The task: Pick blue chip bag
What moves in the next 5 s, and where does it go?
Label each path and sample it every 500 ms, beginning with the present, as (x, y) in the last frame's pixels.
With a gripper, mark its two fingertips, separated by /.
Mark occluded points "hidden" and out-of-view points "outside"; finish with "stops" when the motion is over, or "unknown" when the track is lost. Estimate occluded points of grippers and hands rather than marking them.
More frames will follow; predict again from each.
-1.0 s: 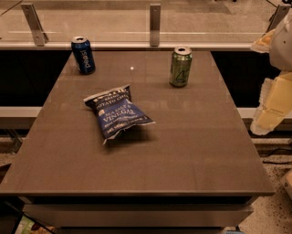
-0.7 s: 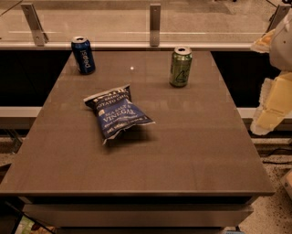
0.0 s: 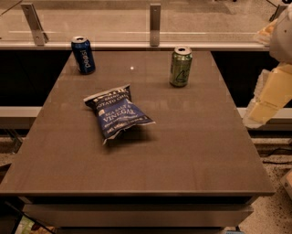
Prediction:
robot gripper: (248, 124)/(255, 38) (235, 121)/(252, 39) (220, 121)/(241, 44) (207, 122)/(229, 50) (196, 127)/(218, 57) (185, 133)/(208, 64) (174, 138)/(198, 71) (164, 142)/(188, 76) (155, 143)/(178, 79) (147, 144)/(170, 80) (140, 145)/(164, 83)

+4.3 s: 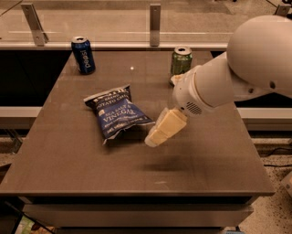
blue chip bag: (117, 112) (117, 112) (117, 112) (117, 112) (117, 112) (117, 112) (115, 110) (114, 107) (114, 106) (112, 104) (111, 98)
robot gripper: (149, 143)/(172, 80) (142, 145)/(166, 82) (136, 146)/(160, 85) (129, 148)/(153, 88) (123, 150)/(146, 91) (120, 145)/(140, 94) (120, 133)/(131, 101) (122, 124)/(129, 105) (123, 120)/(128, 106) (121, 116)/(128, 103) (123, 109)/(129, 95)

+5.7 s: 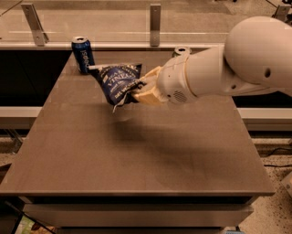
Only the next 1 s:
blue chip bag: (119, 84) (118, 73) (118, 64)
robot gripper: (133, 95)/(139, 80) (134, 85)/(141, 69) (134, 75)/(141, 59)

